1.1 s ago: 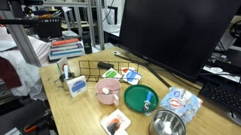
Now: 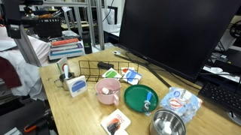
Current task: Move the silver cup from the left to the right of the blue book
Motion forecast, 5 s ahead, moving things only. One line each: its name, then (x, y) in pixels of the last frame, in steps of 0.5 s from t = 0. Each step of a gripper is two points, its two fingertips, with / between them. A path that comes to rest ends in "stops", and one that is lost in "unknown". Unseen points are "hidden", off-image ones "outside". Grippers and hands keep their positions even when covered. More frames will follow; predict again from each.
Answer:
gripper: (16, 39)/(12, 37) (17, 39)/(13, 37) (25, 58)/(19, 52) (29, 66)/(24, 58) (35, 69)/(31, 61) (45, 81)/(42, 72) (48, 84)/(46, 76) (52, 88)/(50, 81) (59, 89)/(56, 81) (60, 90)/(58, 84) (60, 88)/(60, 86)

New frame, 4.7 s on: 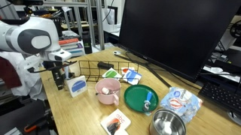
silver cup: (68, 81) (69, 79) (69, 74) (70, 66) (76, 62) (80, 75) (79, 86) (77, 88) (76, 94) (76, 99) (75, 103)
utensil with light blue handle: (67, 74) (67, 72) (66, 67) (67, 58) (74, 53) (80, 65) (81, 76) (79, 79) (78, 85) (77, 91) (77, 94)
gripper: (61, 89)/(59, 85) (60, 87)/(60, 86) (59, 80)/(58, 79) (57, 76)/(57, 74) (68, 66)/(68, 64) (69, 79)/(71, 77) (67, 90)/(69, 88) (65, 90)/(68, 88) (63, 95)/(65, 93) (64, 98)/(66, 96) (62, 101)/(67, 97)

